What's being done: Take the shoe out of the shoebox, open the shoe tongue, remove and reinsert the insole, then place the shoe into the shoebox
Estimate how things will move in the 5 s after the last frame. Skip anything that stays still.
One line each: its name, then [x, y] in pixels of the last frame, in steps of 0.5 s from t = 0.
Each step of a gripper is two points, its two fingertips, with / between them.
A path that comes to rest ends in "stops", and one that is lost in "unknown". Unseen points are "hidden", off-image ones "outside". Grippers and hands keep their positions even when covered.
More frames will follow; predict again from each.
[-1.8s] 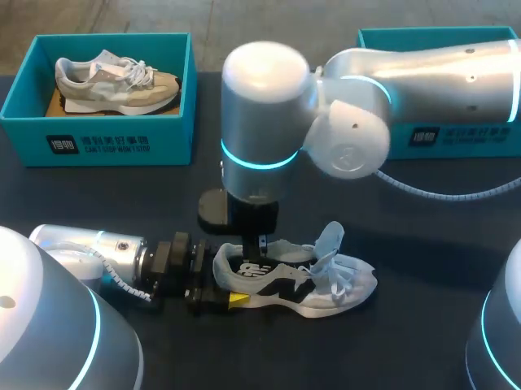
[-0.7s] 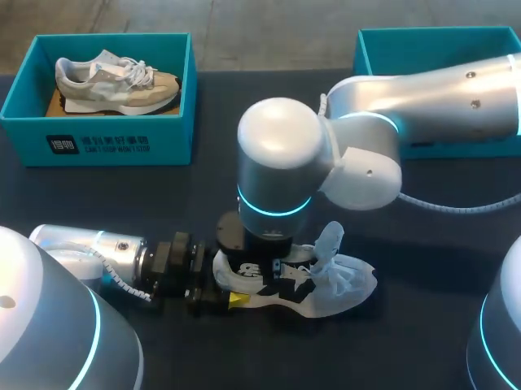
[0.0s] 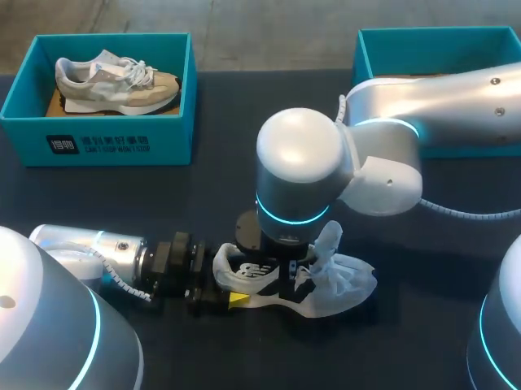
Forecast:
robot's right gripper: [284, 267]/[284, 267] [291, 265]/[291, 265] [294, 266]/[294, 264] [292, 272]/[293, 261] [288, 278]/[290, 269] [284, 282]/[285, 279] [281, 284]/[281, 283] [279, 281]/[279, 280] [284, 279]/[284, 279] [287, 277]/[287, 277] [284, 278]/[283, 266]

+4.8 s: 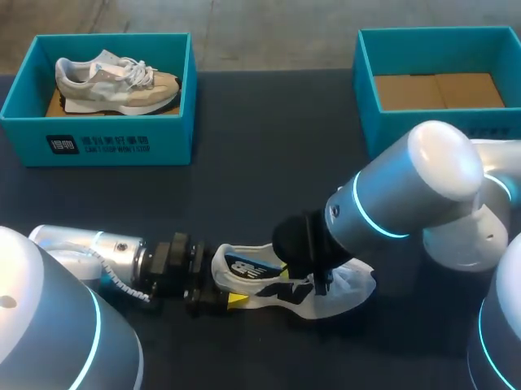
robot's right gripper: [285, 273]/[285, 272] [286, 285]/[283, 259] [276, 273]/[273, 254] [258, 269]/[257, 259] [254, 262]/[254, 262] [262, 255]/[262, 255] [271, 249]/[271, 249] [262, 249]/[262, 245] [251, 265]/[252, 250] [254, 266]/[256, 254] [263, 273]/[265, 263]

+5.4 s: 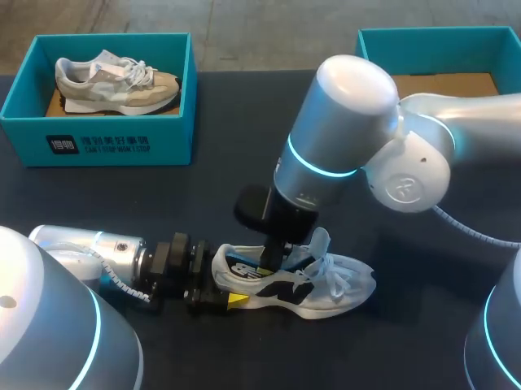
black insole with white logo: [291, 280] [291, 280] [291, 280] [291, 280] [291, 278] [291, 275] [289, 273] [275, 271] stops
robot's right gripper: [263, 271]/[265, 262] [260, 270]/[262, 264] [258, 272]/[260, 264] [257, 275]/[260, 265] [258, 271]/[259, 270] [258, 264]/[258, 263] [260, 262]/[260, 261] [241, 262]/[240, 260] [242, 263]/[238, 255] [252, 266]/[249, 256] [256, 269]/[254, 261]

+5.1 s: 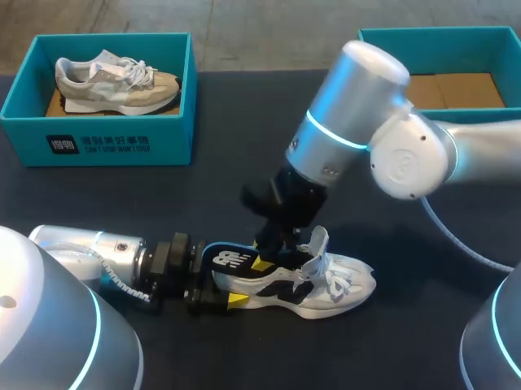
black insole with white logo: [275, 271] [275, 271] [276, 269] [276, 269] [273, 264] [265, 251] [255, 235] [256, 208] [262, 178] [269, 154] [289, 142]
robot's right gripper: [257, 269]/[255, 261] [257, 269]/[256, 262] [259, 267]/[257, 260] [258, 268]/[257, 264] [255, 262]/[255, 261] [251, 237]/[250, 236] [246, 231]/[246, 230] [232, 192]/[232, 191] [250, 180]/[249, 179] [255, 138]/[255, 138] [290, 115]/[289, 114]

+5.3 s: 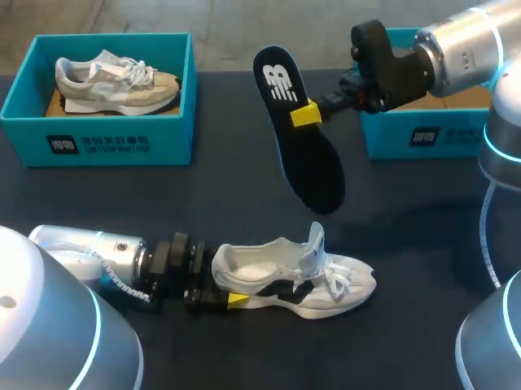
white and black sneaker: [294, 281] [294, 281] [294, 281] [294, 281] [294, 281] [294, 281] [294, 281] [290, 281] [283, 282] [276, 282] [275, 285]
black insole with white logo: [301, 134] [329, 127] [357, 120] [377, 124] [395, 130] [404, 135] [399, 137] stops
robot's left gripper: [251, 263]/[248, 297] [251, 263]/[248, 297] [251, 263]/[248, 297] [251, 263]/[248, 297] [251, 263]/[248, 297] [251, 263]/[248, 297] [251, 263]/[248, 297] [250, 263]/[246, 298] [243, 263]/[238, 299] [230, 264]/[222, 300] [228, 266]/[216, 301]
robot's right gripper: [292, 119]/[292, 118] [341, 100]/[340, 100] [356, 109]/[356, 109] [397, 105]/[396, 105] [409, 116]/[409, 115] [402, 116]/[402, 116] [399, 120]/[398, 119] stops

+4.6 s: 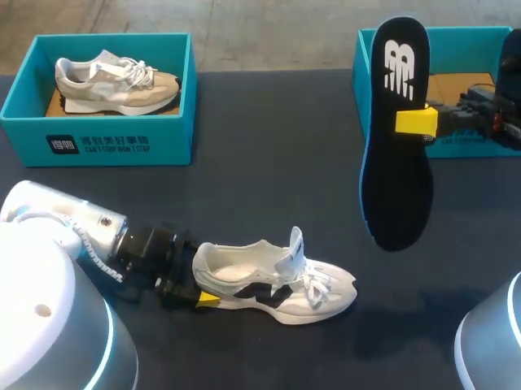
robot's left gripper: [228, 263]/[218, 299] [229, 266]/[217, 302] [235, 263]/[224, 300] [226, 260]/[214, 297] [210, 256]/[196, 293] [197, 244]/[182, 281] [196, 238]/[178, 274] [201, 238]/[184, 276] [201, 240]/[184, 277] [211, 236]/[195, 274] [233, 228]/[218, 267]

